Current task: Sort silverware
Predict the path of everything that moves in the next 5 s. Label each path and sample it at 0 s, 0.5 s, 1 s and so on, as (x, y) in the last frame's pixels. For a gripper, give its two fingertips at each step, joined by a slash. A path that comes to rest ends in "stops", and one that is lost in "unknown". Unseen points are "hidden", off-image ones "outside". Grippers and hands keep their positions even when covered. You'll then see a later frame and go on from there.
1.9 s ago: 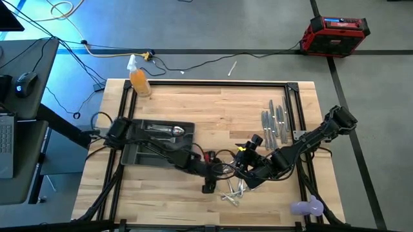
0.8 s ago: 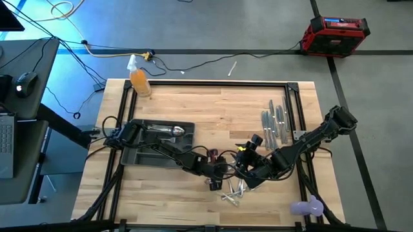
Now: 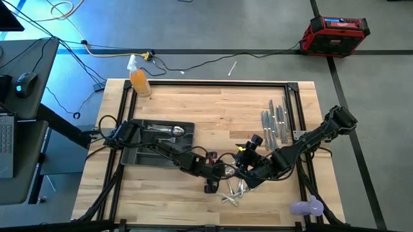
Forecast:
silver fork: (228, 169) (228, 168) (217, 163) (185, 150) (163, 140) (166, 139) (168, 139) stops
robot's left gripper: (221, 174)/(221, 176) (221, 171)/(221, 176) (218, 169)/(218, 170) (183, 149)/(183, 149) (164, 138)/(164, 138) (163, 134)/(163, 134) (162, 139)/(162, 139) (162, 133)/(162, 138) (205, 160)/(205, 166) (219, 169)/(219, 176) (215, 163)/(216, 170)

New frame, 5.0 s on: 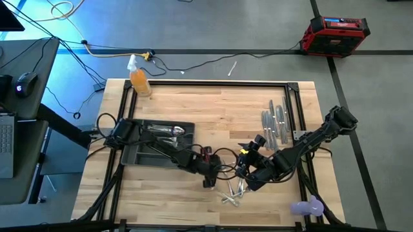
silver fork: (240, 176) (240, 176) (240, 176) (240, 176) (238, 177) (237, 177) (212, 161) (183, 143) (168, 140) stops
silver fork: (243, 178) (243, 178) (243, 178) (243, 180) (243, 182) (243, 183) stops
silver fork: (241, 191) (241, 191) (241, 191) (242, 192) (242, 194) (243, 196) (243, 200) (244, 204) stops
robot's left gripper: (215, 163)/(216, 170) (219, 164)/(220, 169) (231, 160)/(232, 165) (231, 161)/(232, 166) (231, 162)/(231, 167) (230, 165)/(230, 165) (217, 153)/(217, 153) (176, 144)/(176, 144) (163, 137)/(163, 138) (167, 139)/(167, 140) (173, 135)/(173, 140)

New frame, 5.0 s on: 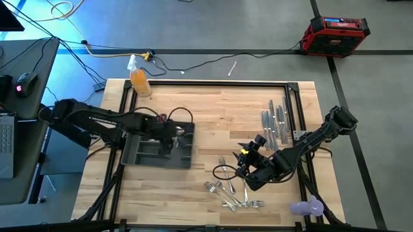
silver fork: (226, 174) (226, 174) (226, 174) (226, 174) (223, 170) (216, 157) (182, 140) (169, 138) stops
robot's left gripper: (173, 135)/(173, 140) (191, 154)/(191, 158) (192, 158)/(192, 163) (192, 157)/(192, 161) (192, 157)/(192, 161) (189, 156)/(188, 161) (167, 144)/(168, 149) (157, 134)/(158, 139) (158, 135)/(159, 140) (158, 135)/(159, 140) (159, 138)/(159, 143)
robot's right gripper: (234, 152)/(238, 144) (235, 166)/(236, 157) (226, 174)/(221, 169) (229, 175)/(223, 172) (225, 173)/(224, 173) (225, 157)/(225, 157) (183, 143)/(183, 143) (169, 140)/(169, 140) (173, 137)/(173, 137) (169, 137)/(170, 129) (207, 157)/(205, 150)

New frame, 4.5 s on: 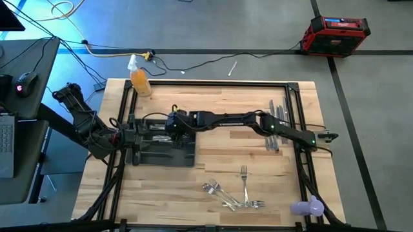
silver fork: (245, 186) (245, 186) (245, 186) (245, 186) (242, 184) (228, 169) (210, 148) (209, 144) (208, 141) (207, 141) (202, 140)
silver fork: (225, 193) (225, 193) (225, 193) (225, 193) (222, 192) (214, 190) stops
robot's left gripper: (158, 135)/(159, 140) (159, 138)/(159, 143) (160, 139)/(161, 144) (160, 137)/(161, 142) (160, 138)/(161, 142) (164, 140)/(165, 145) (192, 154)/(191, 162) (205, 142)/(205, 151) (205, 135)/(205, 142) (205, 140)/(205, 142) (204, 139)/(204, 141)
robot's right gripper: (169, 137)/(170, 129) (207, 157)/(205, 150) (245, 176)/(243, 170) (249, 185)/(244, 182) (245, 184)/(244, 183) (232, 167)/(232, 167) (216, 147)/(216, 147) (215, 143)/(215, 143) (215, 142)/(215, 142) stops

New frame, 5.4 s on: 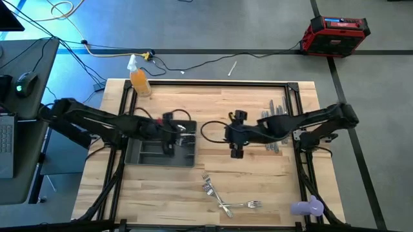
silver fork: (183, 135) (169, 136) (174, 137) stops
robot's left gripper: (184, 134)/(184, 136) (164, 134)/(164, 136) (166, 134)/(167, 136) (166, 134)/(166, 141) (178, 136)/(177, 145) (184, 151)/(184, 160) (181, 155)/(181, 164) stops
robot's right gripper: (224, 139)/(225, 129) (226, 139)/(227, 131) (225, 140)/(226, 131) (225, 140)/(226, 131) (230, 153)/(229, 144) (222, 186)/(218, 181) (208, 182)/(203, 181) (209, 170)/(201, 172) (220, 173)/(215, 169) (216, 179)/(213, 175) (214, 180)/(214, 180)

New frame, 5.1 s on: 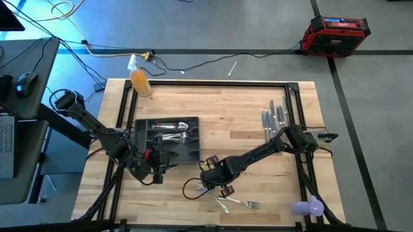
silver fork: (215, 198) (202, 171) (201, 161) (207, 164) (212, 166) stops
silver fork: (210, 185) (194, 152) (185, 139) (180, 137) (176, 137) (172, 137) stops
robot's left gripper: (178, 155)/(178, 164) (170, 153)/(170, 163) (166, 152)/(166, 162) (166, 152)/(166, 162) (159, 151)/(159, 161) (159, 152)/(159, 162) (159, 153)/(158, 163) (154, 160)/(153, 171) stops
robot's right gripper: (214, 178)/(214, 178) (196, 145)/(196, 145) (222, 145)/(222, 145) (227, 133)/(227, 133) (187, 135)/(187, 135) (173, 137)/(173, 137) (172, 138)/(171, 132) (207, 160)/(205, 155) (233, 194)/(232, 191) (231, 198)/(231, 192) (236, 202)/(237, 195)

